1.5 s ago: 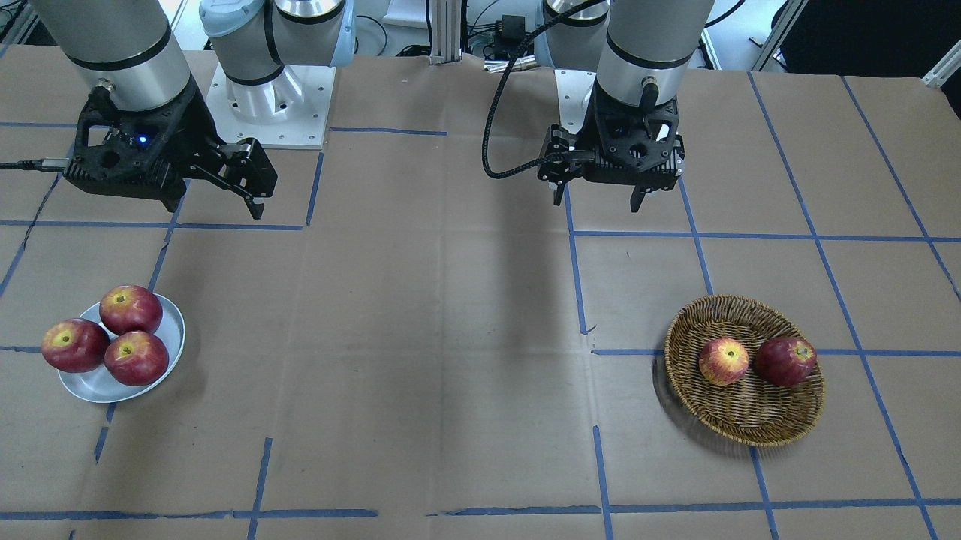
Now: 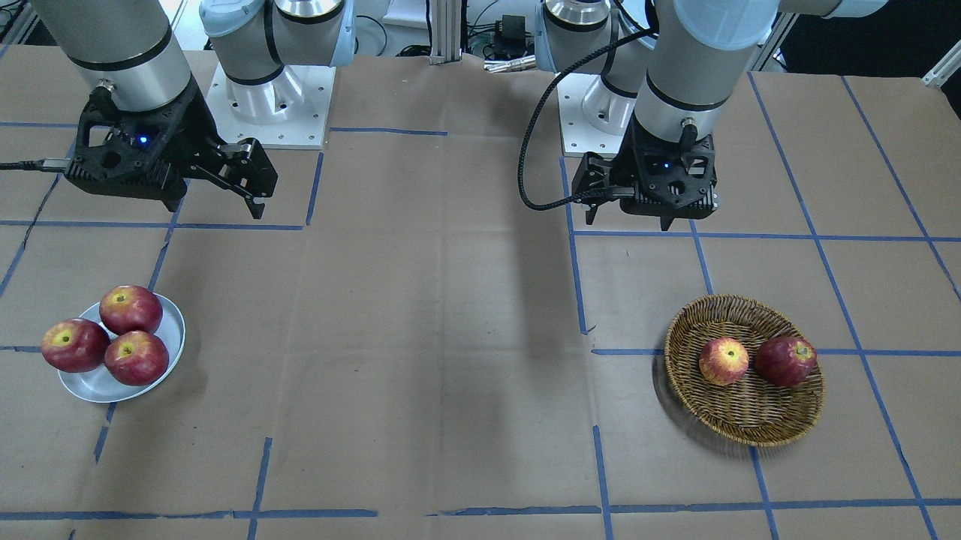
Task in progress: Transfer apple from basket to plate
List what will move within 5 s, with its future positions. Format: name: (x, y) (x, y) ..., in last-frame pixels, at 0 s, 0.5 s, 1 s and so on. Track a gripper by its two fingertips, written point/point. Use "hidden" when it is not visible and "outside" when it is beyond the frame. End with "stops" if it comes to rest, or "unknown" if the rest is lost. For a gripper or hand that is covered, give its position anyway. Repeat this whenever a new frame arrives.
red-yellow apple: (724, 360) (724, 360) (724, 360) (724, 360) (724, 360) (724, 360) (724, 360) (718, 357) (653, 345) (547, 327) (491, 326)
robot's left gripper: (658, 226)/(590, 220) (708, 273)/(645, 263) (743, 331)/(685, 319) (753, 355)/(697, 341) (748, 361)/(694, 347) (748, 369)/(695, 356) (745, 375)/(697, 363) (735, 372)/(697, 364) (688, 343)/(650, 340) (575, 320)/(536, 321) (472, 336)/(433, 338)

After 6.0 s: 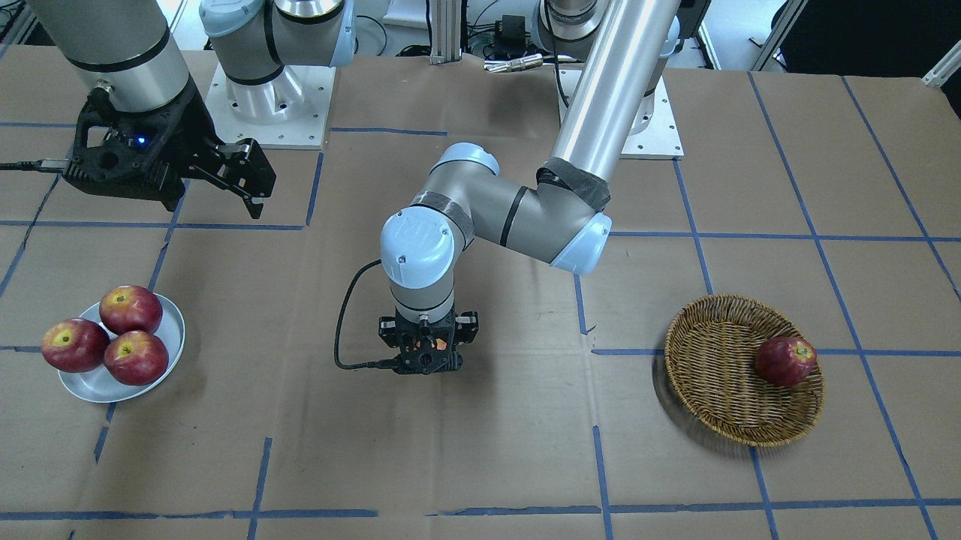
red-yellow apple: (429, 343) (429, 343) (429, 343) (429, 343) (429, 343) (429, 343) (429, 343) (419, 345) (404, 346) (388, 348) (287, 335)
robot's left gripper: (450, 346)/(413, 348) (453, 343)/(410, 346) (469, 308)/(405, 310) (546, 226)/(475, 219) (652, 187)/(576, 179) (685, 185)/(611, 181) stops
robot's right gripper: (256, 212)/(179, 205) (256, 212)/(179, 205) (256, 212)/(180, 206) (262, 215)/(187, 208) (318, 255)/(248, 249) (418, 314)/(355, 309) (450, 337)/(394, 333) (450, 343)/(397, 339) (444, 349)/(407, 346) (416, 351)/(381, 349) (233, 323)/(190, 323)

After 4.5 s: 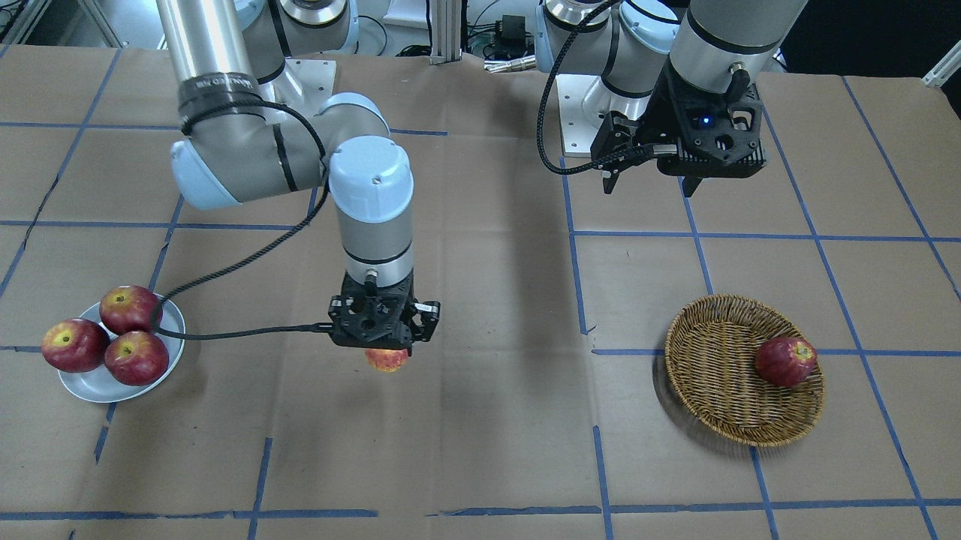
red-yellow apple: (387, 348) (279, 334) (171, 319) (62, 305) (71, 313) (83, 323) (91, 326) stops
robot's right gripper: (407, 350)/(371, 348) (220, 322)/(178, 321) (117, 305)/(76, 308) (92, 306)/(55, 311) (106, 320)/(69, 325) (121, 326)/(82, 333) (123, 326)/(67, 336) (117, 321)/(47, 332) (134, 280)/(54, 294) (216, 221)/(132, 223) (245, 204)/(166, 203)

